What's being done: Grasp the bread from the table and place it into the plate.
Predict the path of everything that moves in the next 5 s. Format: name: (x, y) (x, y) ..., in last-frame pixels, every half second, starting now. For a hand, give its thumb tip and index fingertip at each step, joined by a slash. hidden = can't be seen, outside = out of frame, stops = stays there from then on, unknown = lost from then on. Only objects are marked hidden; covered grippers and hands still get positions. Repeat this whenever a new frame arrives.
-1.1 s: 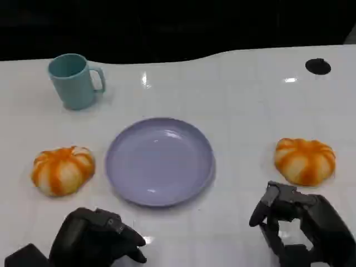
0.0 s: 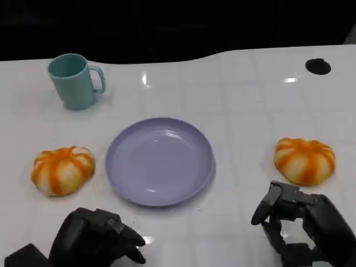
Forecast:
orange striped bread: (305, 162) (305, 162) (305, 162) (305, 162) (305, 162) (305, 162) (303, 162) (298, 161) (282, 144) (233, 155) (201, 156)
right robot hand: (262, 221)/(253, 224) (271, 215)/(258, 193) (280, 208)/(264, 162) (287, 203)/(269, 144) (293, 199)/(275, 144) (298, 195)/(280, 144) (298, 191)/(282, 148) (290, 186)/(276, 159) (274, 171)/(265, 144) (228, 184)/(220, 156) (197, 182)/(187, 155)

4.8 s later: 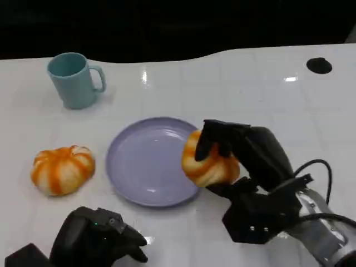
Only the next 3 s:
orange striped bread: (211, 159) (187, 150) (152, 171) (155, 174) stops
right robot hand: (206, 187)/(197, 160) (184, 176)/(172, 149) (168, 169)/(148, 125) (173, 177)/(152, 123) (197, 190)/(178, 137) (229, 198)/(211, 170) (254, 210)/(243, 213)

